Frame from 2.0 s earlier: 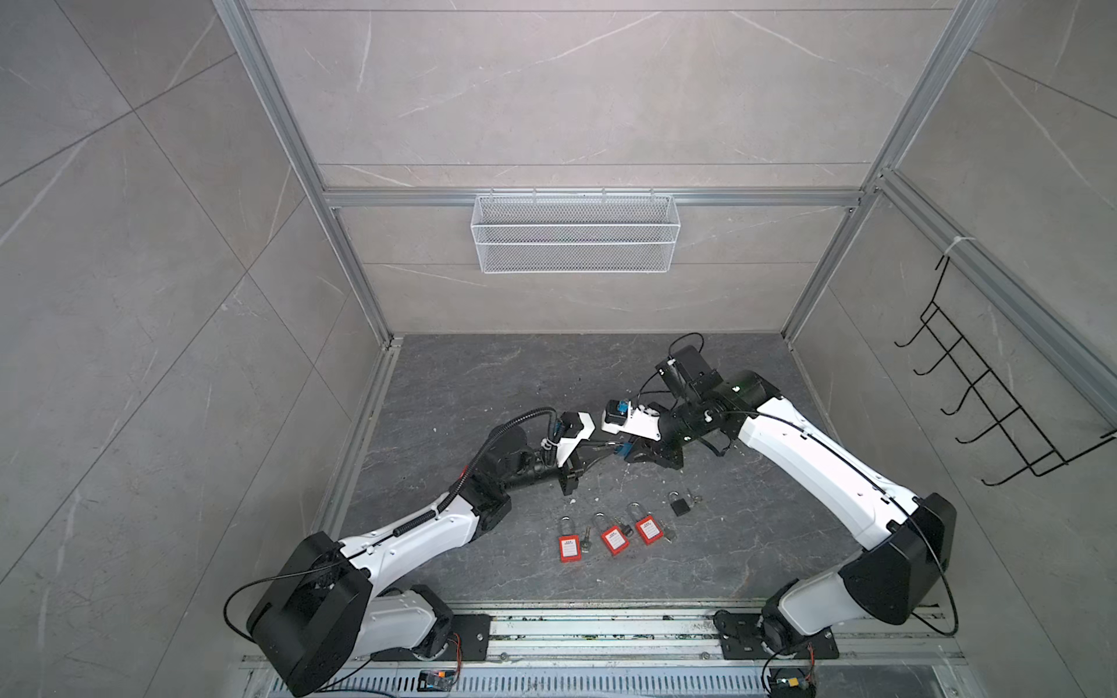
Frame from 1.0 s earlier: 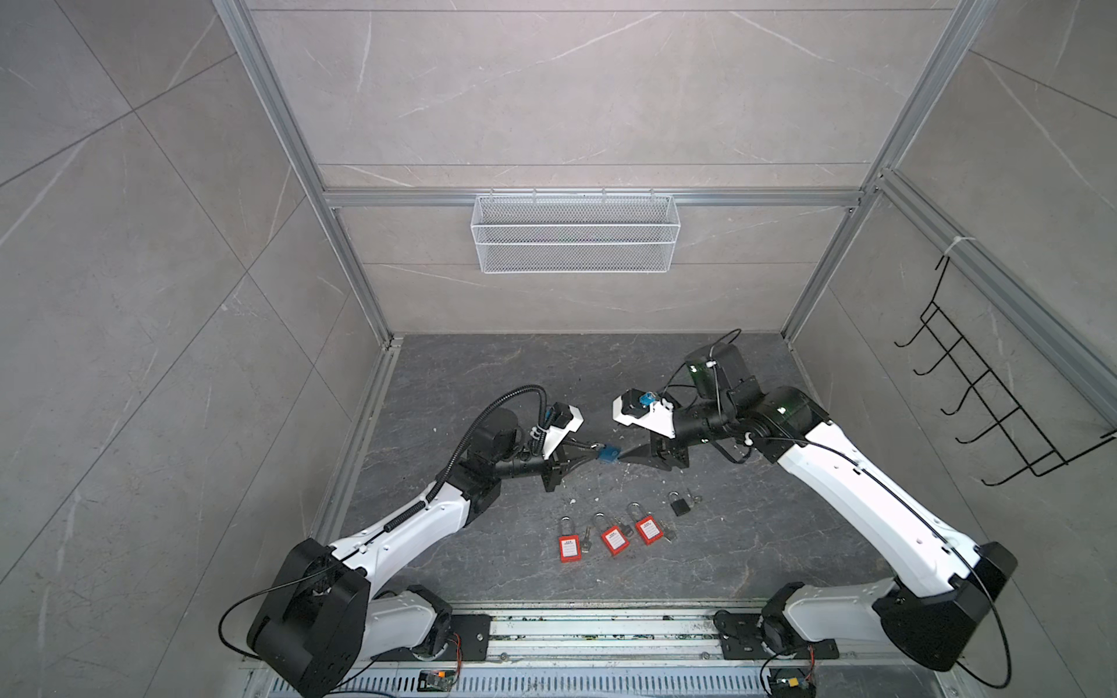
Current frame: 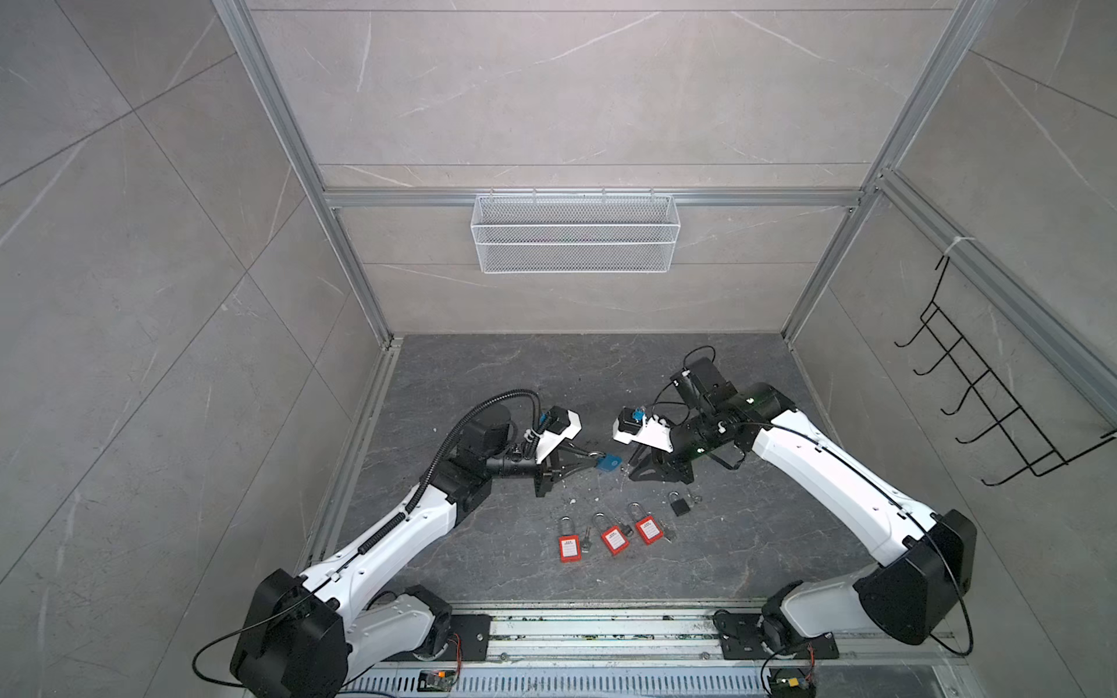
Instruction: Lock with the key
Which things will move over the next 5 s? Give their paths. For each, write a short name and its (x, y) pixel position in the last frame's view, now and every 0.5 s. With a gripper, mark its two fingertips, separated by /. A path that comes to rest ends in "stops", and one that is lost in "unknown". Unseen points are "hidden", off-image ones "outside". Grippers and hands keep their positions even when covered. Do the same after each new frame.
blue padlock: (607, 462) (611, 464) (611, 468) (613, 468) (610, 469) (594, 465) (577, 476) (564, 491) stops
small silver key: (627, 468) (628, 469) (629, 471) (630, 471) (632, 473) (642, 472) (643, 469) (634, 470) (619, 478) (606, 488) (591, 484)
robot's left gripper: (594, 459)/(595, 461) (597, 461)/(598, 463) (598, 464)/(599, 467) (600, 464)/(600, 466) (599, 465)/(600, 467) (589, 454)/(589, 456) (567, 477)/(568, 479) (560, 485)/(560, 486) (561, 488)/(561, 489) (560, 473)/(563, 483) (529, 430)/(542, 443)
robot's right gripper: (632, 478)/(631, 465) (631, 476)/(630, 468) (630, 474)/(630, 473) (628, 473)/(627, 470) (632, 478)/(631, 477) (645, 478)/(645, 477) (649, 472)/(649, 471) (641, 475)/(641, 474) (623, 485)/(623, 485) (608, 494)/(609, 494) (589, 479)/(589, 479)

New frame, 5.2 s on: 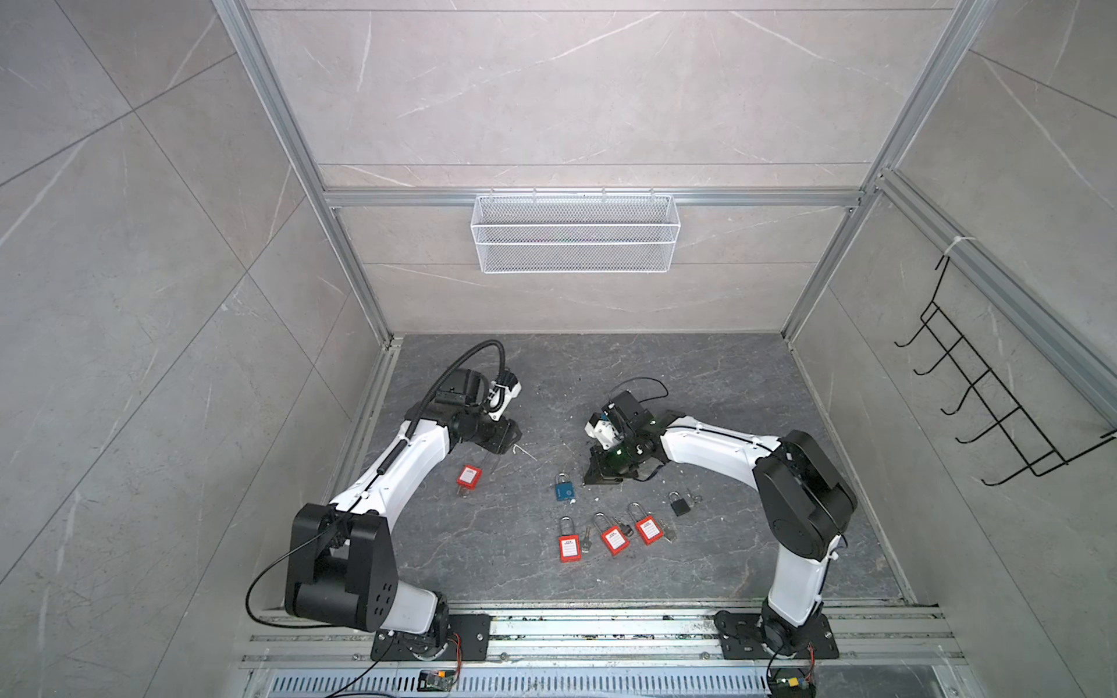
red padlock: (469, 473) (469, 473) (469, 473) (478, 473) (496, 474) (497, 473) (497, 473) (497, 473) hidden hidden hidden
red padlock's key: (461, 492) (461, 492) (461, 492) (472, 492) (498, 492) (503, 492) (503, 492) (503, 492) (503, 492) (503, 492) hidden
robot's left gripper: (501, 428)/(519, 437) (460, 449)/(487, 449) (450, 469)/(478, 467) (458, 477)/(486, 472) (497, 477)/(522, 467) (486, 446)/(511, 435) (430, 440)/(456, 424) (422, 446)/(455, 427) stops
robot's right gripper: (586, 482)/(586, 482) (582, 490)/(588, 491) (583, 475)/(599, 475) (593, 478)/(612, 478) (591, 463)/(608, 459) (570, 441)/(587, 433) (499, 464)/(520, 451) (491, 493)/(526, 471) (486, 482)/(513, 466) stops

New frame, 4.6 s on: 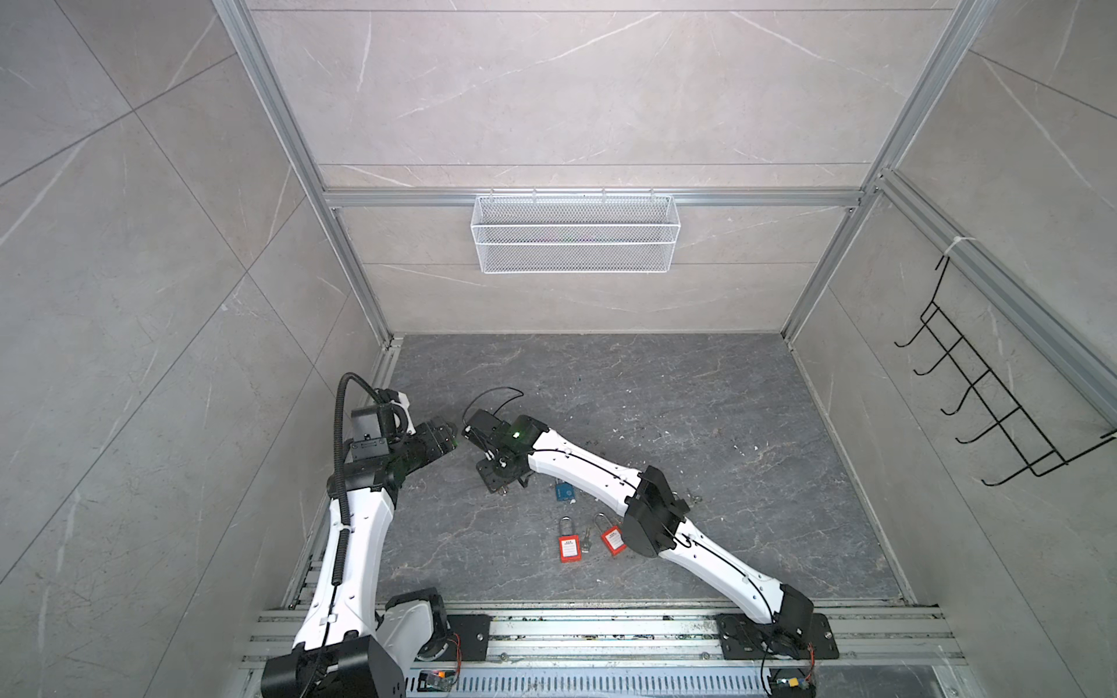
red padlock: hidden hidden hidden hidden (579, 443) (583, 457) (587, 461) (590, 464) (592, 466) (601, 469) (609, 468)
red padlock's key: (503, 492) hidden hidden hidden hidden hidden hidden hidden hidden (627, 473) hidden
robot's left gripper: (422, 447)/(454, 428) (424, 450)/(455, 432) (432, 444)/(460, 430) (451, 427)/(475, 423) (531, 437)/(542, 457) (551, 441)/(555, 455) (564, 448)/(564, 454) (564, 451)/(565, 463) (566, 458)/(566, 459) (573, 467)/(573, 468) (580, 467)/(580, 468)
robot's right gripper: (489, 480)/(509, 468) (492, 480)/(507, 470) (498, 472)/(510, 459) (552, 453)/(560, 438) (586, 460)/(588, 442) (591, 474)/(591, 456) (594, 478)/(594, 459) (594, 475)/(594, 456) (598, 479)/(596, 456) (616, 479)/(616, 430) (622, 479)/(620, 449)

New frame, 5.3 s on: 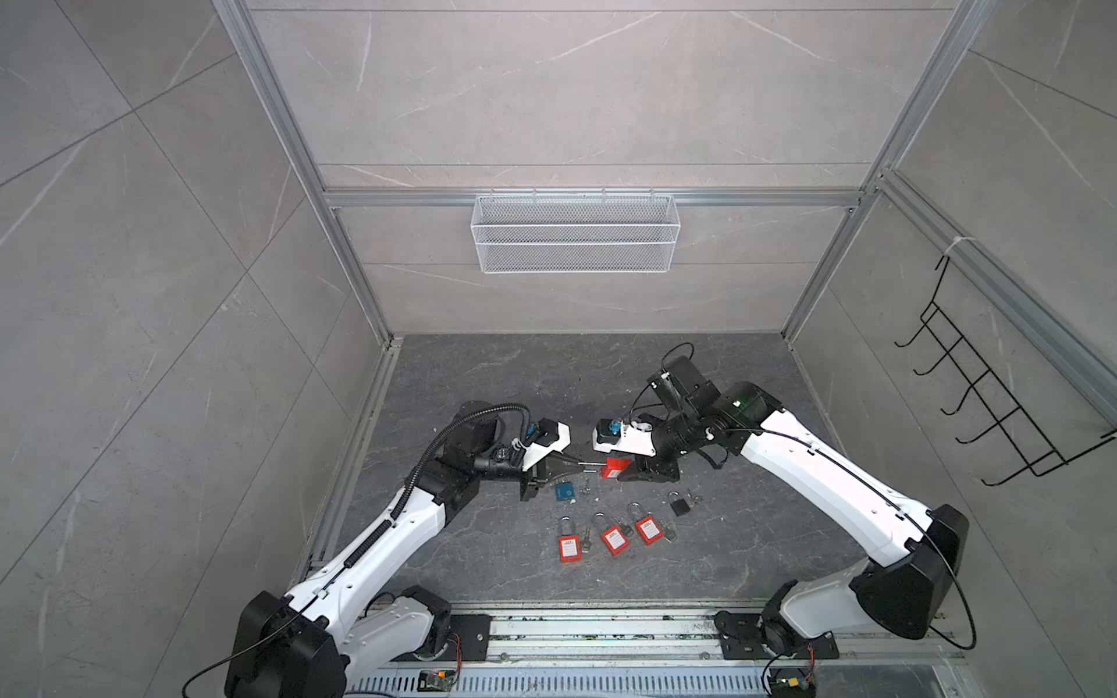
robot's left gripper: (583, 466)/(583, 467) (591, 471)/(591, 472) (604, 471)/(605, 472) (609, 467)/(609, 469) (603, 458)/(603, 459) (604, 462)/(604, 463) stops
robot's right gripper: (620, 479)/(618, 456) (624, 483)/(622, 472) (627, 483)/(625, 473) (631, 482)/(629, 471) (636, 487)/(632, 447) (663, 479)/(662, 445) (649, 472)/(650, 446) (660, 475)/(662, 442) (664, 473)/(663, 452) (660, 473)/(659, 463) (658, 473)/(657, 469)

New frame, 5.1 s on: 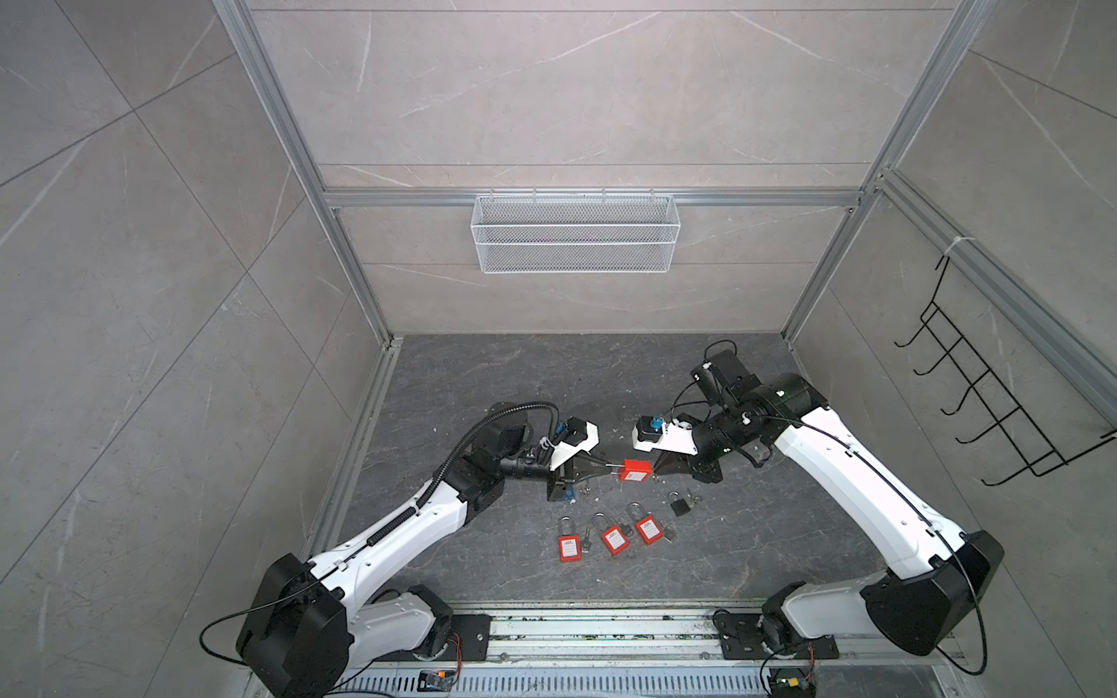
red padlock: (632, 469) (632, 471) (632, 471) (632, 472) (630, 473) (623, 471) (616, 465) (606, 475) stops
robot's right gripper: (657, 473)/(657, 469) (660, 477)/(659, 468) (658, 478)/(656, 466) (657, 476)/(656, 474) (660, 479)/(660, 477) (678, 473)/(678, 472) (688, 470)/(688, 469) (687, 472)/(688, 471) (686, 473)/(687, 472) (679, 473)/(680, 472) (676, 470)/(677, 469)

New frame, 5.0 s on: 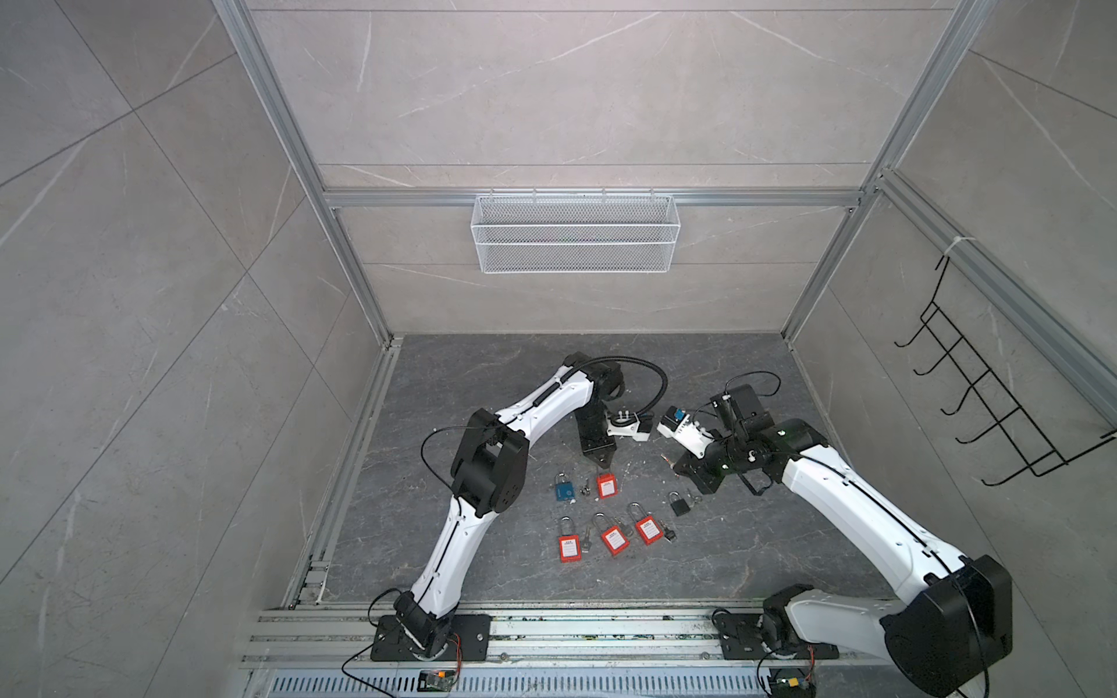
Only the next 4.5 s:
red padlock's key: (668, 462) (668, 461) (659, 467) (644, 478) (628, 489) stops
robot's left gripper: (606, 464)/(607, 468) (607, 444)/(610, 452) (567, 401)/(574, 409) (536, 441)/(546, 449) (533, 441)/(543, 448) (505, 430)/(518, 435) (449, 446)/(467, 446) (440, 440)/(458, 439) (431, 442)/(471, 441) (431, 437)/(471, 437)
robot's right gripper: (676, 470)/(677, 469) (673, 466)/(674, 466) (662, 461)/(663, 461) (631, 483)/(632, 483) (623, 488)/(635, 488) (634, 454)/(662, 448) (698, 441)/(742, 437) (706, 427)/(748, 427) stops

